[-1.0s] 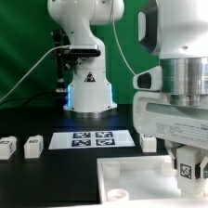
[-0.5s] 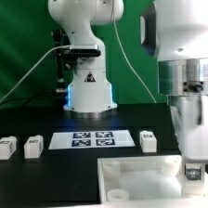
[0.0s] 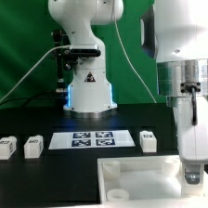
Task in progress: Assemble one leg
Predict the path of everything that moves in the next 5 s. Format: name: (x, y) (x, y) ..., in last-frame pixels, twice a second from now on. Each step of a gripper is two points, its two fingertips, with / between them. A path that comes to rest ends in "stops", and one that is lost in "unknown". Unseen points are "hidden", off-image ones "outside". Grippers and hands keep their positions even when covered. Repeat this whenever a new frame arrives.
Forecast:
gripper: (191, 168)/(194, 180) (193, 170)/outside (184, 173)/outside (172, 179)/outside (177, 177)/outside (185, 176)/(205, 177) (181, 177)/(197, 182) (184, 174)/(189, 182) (183, 171)/(190, 185) (188, 162)/outside (177, 164)/outside

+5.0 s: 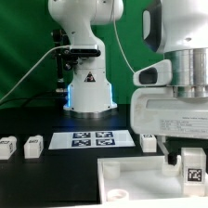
white table leg with marker tags: (193, 173) (193, 173) (191, 173) (192, 173) (193, 173) (193, 173) (193, 173) (193, 173) (191, 173) (171, 172) (163, 172)
white square tabletop with corner sockets: (152, 183) (152, 183) (152, 183) (152, 183) (152, 183) (152, 183) (152, 183) (152, 183) (151, 183) (136, 178) (131, 177)
gripper: (177, 164)/outside (167, 172)/outside (180, 171)/(201, 172) (182, 169)/(199, 175) (188, 166)/(191, 173) (187, 164)/(192, 176) (180, 164)/outside (169, 170)/outside (178, 171)/(204, 174) (163, 169)/(181, 175) (154, 168)/(172, 174)

